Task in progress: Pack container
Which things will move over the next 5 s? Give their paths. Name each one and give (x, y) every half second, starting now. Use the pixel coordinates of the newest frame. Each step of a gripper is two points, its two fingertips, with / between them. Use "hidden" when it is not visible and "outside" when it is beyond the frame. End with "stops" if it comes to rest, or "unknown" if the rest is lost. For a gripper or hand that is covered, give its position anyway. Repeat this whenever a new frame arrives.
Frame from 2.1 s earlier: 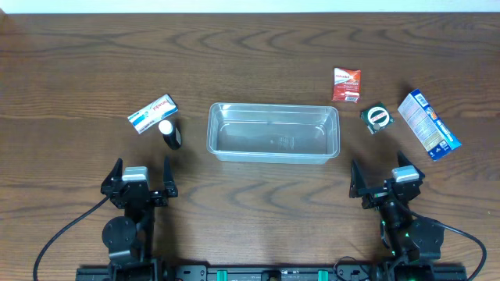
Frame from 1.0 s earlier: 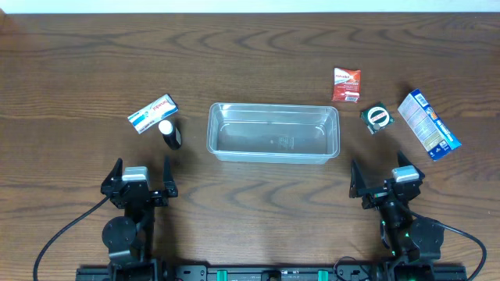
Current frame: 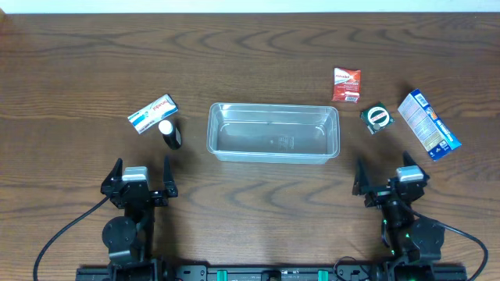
blue Kool Fever box: (429, 125) (429, 125) (429, 125) (429, 125) (428, 125) (426, 126) (415, 107) (357, 56) (289, 90) (291, 111) (292, 124)
robot's right gripper: (362, 157)/(405, 153) (390, 135)/(442, 135) (408, 63)/(454, 63) (411, 72)/(448, 77) (412, 108)/(447, 114) (424, 119)/(430, 120) (437, 104)/(437, 104) (354, 56)/(354, 56) (289, 89)/(289, 89) (291, 107)/(291, 107) (289, 124)/(289, 124)

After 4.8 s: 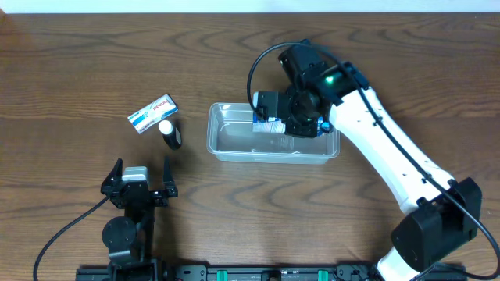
blue Kool Fever box: (292, 123) (292, 126) (292, 129) (293, 131) (294, 132) (295, 133) (294, 138) (294, 143) stops
robot's right gripper: (288, 121)/(288, 121) (288, 124)/(288, 124) (289, 129)/(289, 129) (293, 126)/(293, 126) (293, 127)/(293, 127) (292, 137)/(293, 126) (291, 147)/(292, 132) (287, 145)/(289, 132) (275, 136)/(279, 119) (265, 134)/(265, 133) (271, 142)/(271, 142)

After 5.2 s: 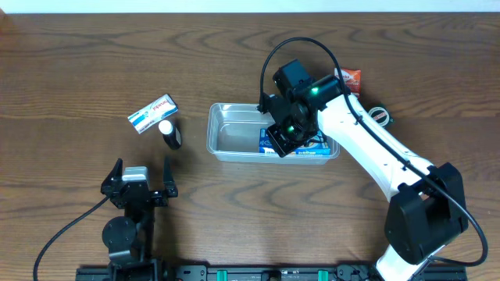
red Panadol box: (346, 85) (346, 85) (346, 85) (346, 85) (346, 85) (346, 85) (346, 85) (346, 85) (348, 87) (341, 80) (323, 68)
robot's right gripper: (275, 149)/(275, 149) (279, 148)/(279, 148) (282, 151)/(282, 151) (279, 121)/(282, 120) (313, 46)/(353, 37) (350, 44)/(388, 45) (342, 62)/(374, 64) (332, 81)/(363, 83) (340, 81)/(359, 84) (345, 75)/(365, 78) (309, 62)/(329, 65)

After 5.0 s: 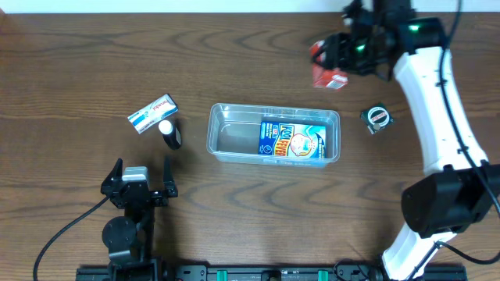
red Panadol box: (328, 66) (270, 99) (256, 132) (260, 135) (255, 136) (248, 135) stops
robot's right gripper: (315, 59)/(334, 63) (241, 98)/(262, 93) (243, 130)/(263, 122) (250, 131)/(270, 123) (242, 133)/(261, 129) (234, 128)/(253, 126) (235, 127)/(254, 127) (239, 129)/(258, 129) stops

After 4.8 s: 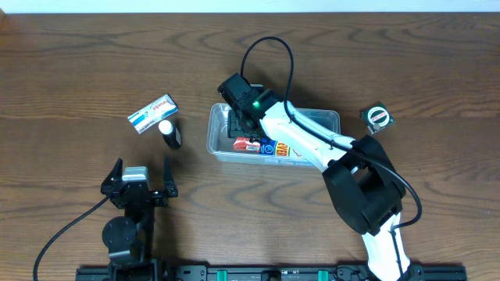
robot's right gripper: (236, 128)/(259, 128) (234, 126)/(259, 127) (241, 105)/(275, 103) (377, 84)/(411, 100) (371, 104)/(398, 119) (368, 105)/(391, 120) (366, 109)/(387, 122) (366, 108)/(387, 120) (366, 111)/(389, 120) (376, 78)/(401, 86) (364, 98)/(392, 105)

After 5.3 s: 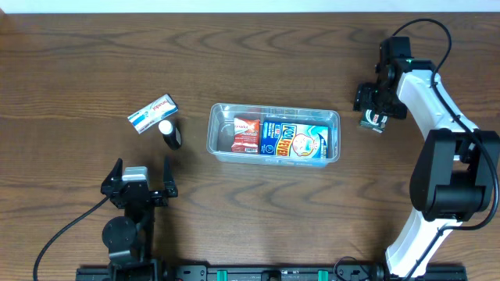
small green box with white circle: (375, 117) (375, 117) (375, 117) (375, 117) (375, 117) (376, 117) (378, 116) (377, 115) (377, 105) (339, 99) (274, 100)
robot's right gripper: (361, 106)/(388, 112) (360, 106)/(387, 111) (360, 106)/(387, 111) (366, 113)/(393, 120) (366, 114)/(399, 125) (362, 118)/(391, 128) (365, 117)/(388, 125) (366, 117)/(387, 124) (367, 112)/(387, 119) (345, 82)/(364, 89) (264, 108)/(284, 106)

